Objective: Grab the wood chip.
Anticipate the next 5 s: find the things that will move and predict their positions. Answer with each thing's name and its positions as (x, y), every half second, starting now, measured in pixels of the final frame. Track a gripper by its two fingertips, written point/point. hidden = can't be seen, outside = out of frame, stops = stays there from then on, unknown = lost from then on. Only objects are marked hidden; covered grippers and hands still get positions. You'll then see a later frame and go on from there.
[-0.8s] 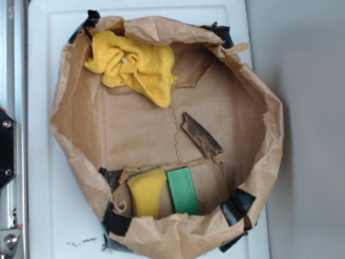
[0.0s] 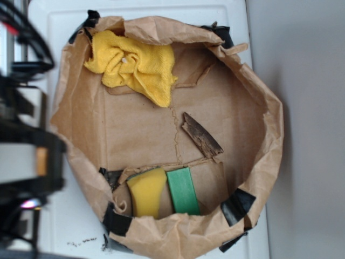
yellow sponge: (147, 194) (147, 194) (147, 194) (147, 194) (147, 194) (147, 194) (138, 196) (139, 198) (149, 200) stops
black robot gripper: (24, 116)/(13, 181) (95, 118)/(79, 176) (146, 116)/(128, 168) (168, 109)/(152, 158) (191, 104)/(174, 147) (192, 107)/(175, 144) (173, 110)/(155, 148) (180, 115)/(162, 152) (205, 121)/(188, 155) (200, 127)/(189, 150) (196, 129)/(188, 145)

